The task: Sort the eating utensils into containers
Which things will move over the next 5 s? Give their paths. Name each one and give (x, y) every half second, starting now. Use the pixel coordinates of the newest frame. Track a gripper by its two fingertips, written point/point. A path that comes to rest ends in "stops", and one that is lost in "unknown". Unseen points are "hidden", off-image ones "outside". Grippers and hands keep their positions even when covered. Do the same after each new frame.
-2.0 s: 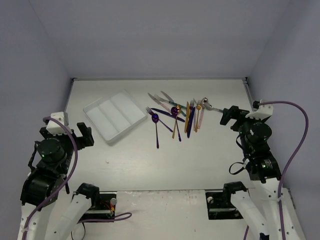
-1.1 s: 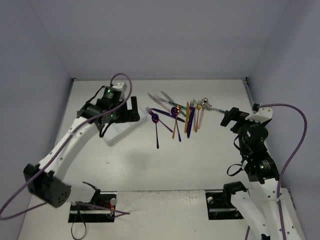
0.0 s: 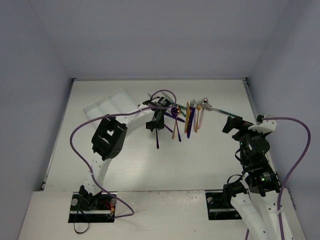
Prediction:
purple spoon: (156, 130) (156, 130) (144, 118) (109, 117) (103, 120) (103, 123) stops
robot's left gripper: (153, 129)/(158, 129) (157, 128)/(157, 128) (144, 113)/(144, 113) (105, 114)/(105, 114) (102, 119)/(102, 119) (99, 123)/(102, 121) (115, 112)/(127, 107) (164, 119)/(171, 118) (177, 128)/(179, 128) (177, 129)/(179, 129) (172, 123)/(172, 123)

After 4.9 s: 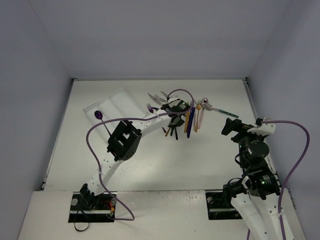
purple spoon: (175, 122) (167, 120) (122, 117) (98, 119) (98, 124) stops
gold spoon: (174, 121) (170, 119) (170, 119) (170, 119) (170, 119) (170, 119) (170, 119) (170, 119) (170, 119) (170, 119) (157, 115)
robot's left gripper: (173, 125)/(175, 125) (168, 123)/(168, 123) (127, 106)/(127, 106) (100, 120)/(100, 120) (99, 126)/(101, 125) (108, 110)/(117, 109) (146, 106)/(152, 111) (165, 116)/(169, 122) (167, 119)/(170, 123) (171, 120)/(172, 121) (172, 121)/(172, 121)

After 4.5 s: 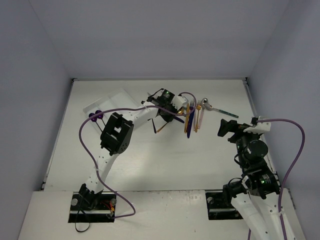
gold spoon: (170, 119) (155, 115) (140, 111) (114, 116) (104, 121) stops
robot's left gripper: (171, 120)/(172, 121) (171, 121)/(171, 121) (147, 102)/(147, 102) (107, 118)/(107, 118) (103, 122)/(103, 122) (98, 120)/(106, 116) (88, 102)/(101, 98) (96, 115)/(109, 115) stops
robot's right gripper: (222, 119)/(241, 123) (222, 119)/(241, 123) (222, 119)/(241, 123) (222, 119)/(241, 123) (222, 119)/(241, 122) (219, 117)/(238, 121) (204, 102)/(222, 104) (211, 108)/(226, 110) (215, 111)/(230, 111) (217, 103)/(231, 102) (215, 108)/(228, 109)

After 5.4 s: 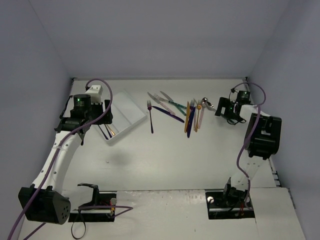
silver spoon with green handle: (221, 112) (216, 115) (216, 116) (196, 104) (167, 107) (152, 109) (148, 110) (146, 112) (144, 112) (129, 113) (106, 112)
robot's left gripper: (98, 116)/(111, 116) (99, 116)/(111, 116) (99, 116)/(112, 116) (113, 116)/(124, 115) (139, 121)/(149, 121) (145, 118)/(150, 118) (143, 115)/(148, 114) (143, 111)/(148, 110) (147, 111)/(148, 111) (133, 113)/(133, 113) (105, 111)/(105, 111)
robot's right gripper: (215, 115)/(228, 118) (213, 121)/(220, 123) (216, 122)/(217, 122) (202, 109)/(203, 109) (168, 115)/(169, 115) (153, 118)/(154, 118) (151, 118)/(152, 118) (148, 121)/(149, 121) (147, 120)/(148, 120) (146, 124)/(156, 120) (166, 122)/(177, 120)

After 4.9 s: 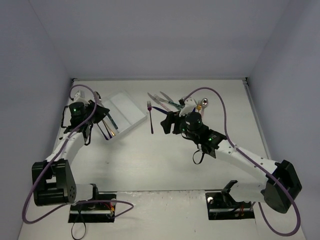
silver spoon with green handle: (106, 111) (106, 117) (106, 121) stops
silver spoon with pink handle: (202, 113) (202, 113) (202, 113) hidden (202, 113) (204, 113) (207, 114) (208, 113) (180, 107) (166, 112) (163, 114)
robot's left gripper: (107, 110)/(107, 110) (104, 117)/(105, 116) (100, 120)/(103, 117) (85, 111)/(94, 106) (90, 121)/(103, 119) (87, 121)/(103, 119) (88, 121)/(104, 119) (102, 117)/(117, 117) (138, 119)/(150, 121) (152, 125)/(164, 126) (158, 126)/(166, 126)
robot's right gripper: (163, 122)/(174, 120) (173, 122)/(184, 120) (174, 122)/(185, 121) (195, 113)/(206, 116) (202, 110)/(210, 114) (202, 113)/(207, 115) (207, 114)/(208, 115) (208, 112)/(208, 113) (177, 109)/(177, 109) (166, 112)/(167, 112) (164, 116)/(164, 116)

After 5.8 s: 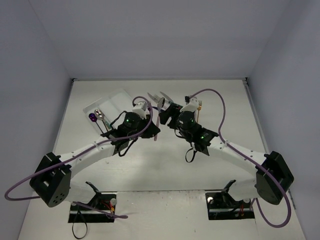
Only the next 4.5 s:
silver spoon with pink handle: (158, 119) (120, 116) (101, 119) (102, 122) stops
robot's left gripper: (158, 129)/(158, 129) (119, 122)/(119, 122) (107, 125)/(107, 125) (107, 129)/(109, 123) (105, 128)/(109, 118) (105, 129)/(111, 119) (113, 132)/(120, 125) (115, 132)/(122, 127) (115, 135)/(122, 130) (111, 135)/(119, 129)
robot's right gripper: (162, 114)/(172, 117) (183, 113)/(194, 116) (187, 113)/(198, 117) (190, 113)/(201, 118) stops

